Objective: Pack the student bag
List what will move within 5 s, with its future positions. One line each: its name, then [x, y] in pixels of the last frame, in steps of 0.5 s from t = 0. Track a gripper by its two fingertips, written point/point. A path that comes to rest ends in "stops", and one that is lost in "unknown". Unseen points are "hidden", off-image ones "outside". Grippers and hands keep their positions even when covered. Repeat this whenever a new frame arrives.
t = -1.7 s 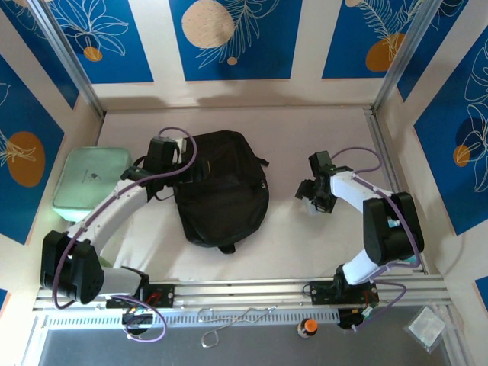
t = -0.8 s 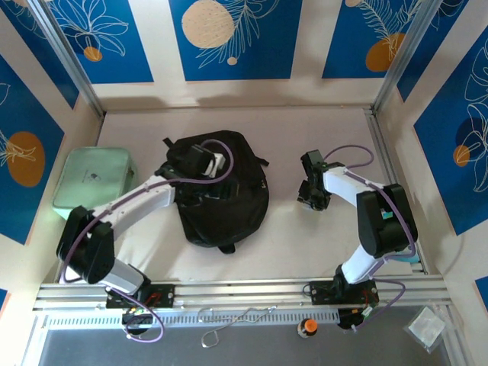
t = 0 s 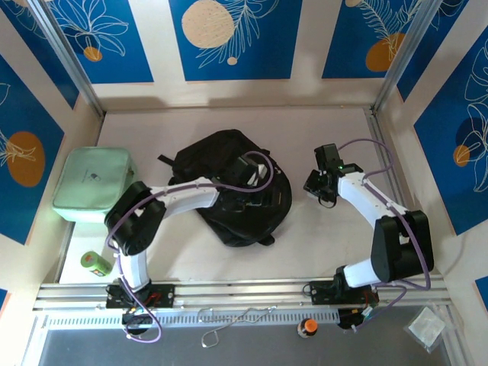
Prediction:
small translucent plastic case: [315, 187] [303, 181] [292, 175] [277, 174] [261, 177] [253, 174] [250, 170] [247, 165] [248, 155] stops
robot's left gripper: [258, 200]/[277, 200] [229, 172]/[246, 171] [225, 188]/[233, 188] [237, 197]/[237, 197] [235, 195]/[240, 196] [231, 170]/[242, 165] [242, 170]/[246, 167] [239, 156]/[241, 154] [239, 144]/[240, 142] [237, 144]/[238, 141] [229, 155]/[234, 146]
robot's right gripper: [312, 188]/[321, 193] [300, 183]/[309, 187] [288, 180]/[297, 182] [272, 183]/[281, 185] [261, 187]/[270, 187] [251, 189]/[259, 187] [247, 190]/[255, 189] [251, 165]/[263, 172] [247, 157]/[253, 166] [248, 158]/[252, 164] [250, 159]/[251, 161]

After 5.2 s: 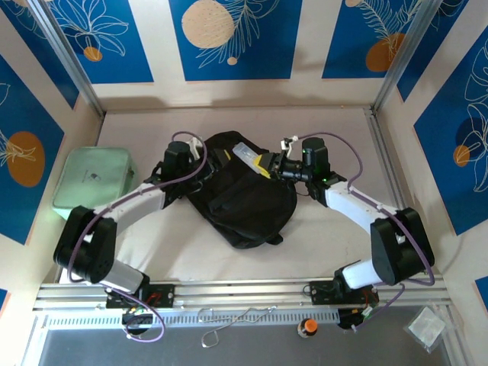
black backpack: [236, 188] [236, 188] [236, 188] [236, 188] [236, 188] [240, 189] [245, 189] [247, 188] [249, 187] [246, 185] [243, 183]
small translucent plastic case: [249, 159] [257, 167] [256, 177] [255, 186] [255, 196] [258, 196] [262, 196] [266, 191] [270, 186] [262, 185] [254, 185]
robot's left gripper: [219, 165]/[228, 157] [223, 182]/[230, 181] [234, 189]/[237, 189] [237, 194]/[240, 194] [226, 185]/[233, 186] [227, 185]/[237, 186] [227, 188]/[238, 189] [230, 186]/[234, 187] [232, 186]/[235, 186] [230, 185]/[234, 186] [217, 175]/[224, 175]
robot's right gripper: [255, 162]/[257, 165] [260, 170]/[262, 173] [254, 175]/[257, 178] [254, 188]/[256, 191] [259, 198]/[261, 200] [261, 198]/[264, 201] [265, 198]/[267, 200] [264, 193]/[267, 196] [269, 187]/[272, 189] [253, 185]/[255, 187] [248, 185]/[250, 187]

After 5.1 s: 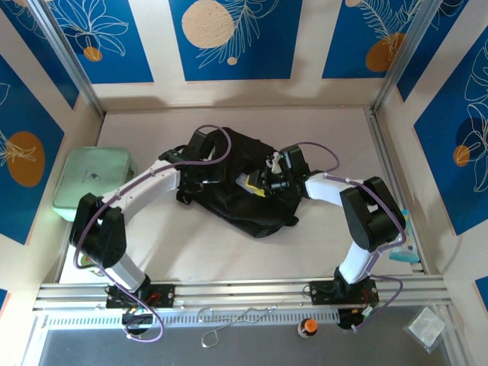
robot's left gripper: [208, 175]/[219, 174] [194, 178]/[211, 175] [193, 181]/[210, 177] [195, 186]/[211, 182] [199, 189]/[214, 184] [201, 192]/[214, 186] [209, 198]/[215, 195] [214, 196]/[214, 196] stops
robot's right gripper: [248, 184]/[253, 188] [259, 190]/[265, 196] [251, 187]/[254, 189] [253, 185]/[259, 189] [246, 176]/[251, 179] [238, 175]/[239, 176] [240, 175]/[247, 177] [225, 175]/[233, 174] [219, 184]/[227, 182] [220, 187]/[226, 185] [227, 184]/[227, 184]

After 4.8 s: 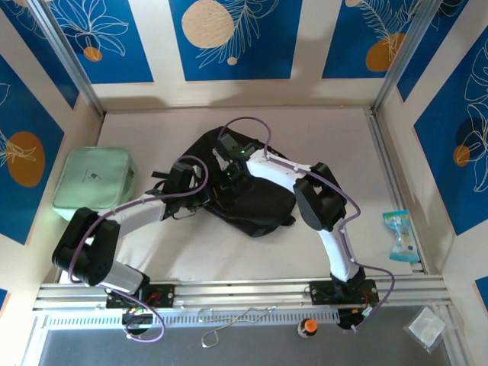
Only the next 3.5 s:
black backpack: [239, 181] [239, 181] [240, 180] [243, 179] [258, 174] [264, 172] stops
robot's left gripper: [214, 195]/[214, 195] [214, 194]/[214, 194] [214, 194]/[214, 194] [215, 194]/[215, 194] [224, 176]/[224, 176] [208, 155]/[224, 152] [140, 186]/[168, 179] [127, 186]/[156, 182]
robot's right gripper: [224, 186]/[224, 186] [230, 176]/[230, 176] [245, 165]/[245, 165] [266, 148]/[266, 148] [288, 160]/[288, 160] [290, 146]/[311, 153] [322, 163]/[350, 171] [321, 177]/[348, 183]

